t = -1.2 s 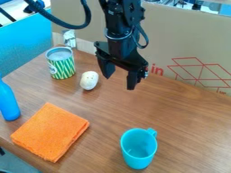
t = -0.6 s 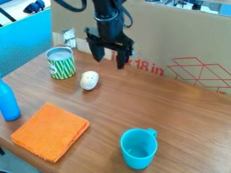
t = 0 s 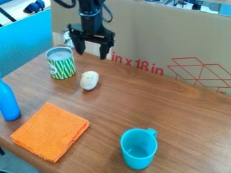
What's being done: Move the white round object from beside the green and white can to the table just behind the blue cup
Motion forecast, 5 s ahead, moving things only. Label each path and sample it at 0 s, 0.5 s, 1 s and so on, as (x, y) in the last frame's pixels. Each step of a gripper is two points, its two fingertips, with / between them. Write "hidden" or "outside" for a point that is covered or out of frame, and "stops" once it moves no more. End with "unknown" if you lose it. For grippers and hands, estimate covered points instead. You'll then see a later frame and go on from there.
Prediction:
white round object: (89, 80) (89, 80) (89, 80) (87, 79) (86, 79) (104, 84) (133, 93) (163, 102) (167, 107) (166, 112) (165, 114)
black robot gripper: (81, 55)/(102, 59) (75, 64)/(97, 68) (74, 71)/(96, 75) (74, 76)/(94, 80) (77, 78)/(93, 82) (96, 83)/(111, 87) (124, 91)/(140, 96) (152, 100)/(169, 105) (158, 103)/(178, 108) (158, 104)/(182, 109) (159, 105)/(184, 110)

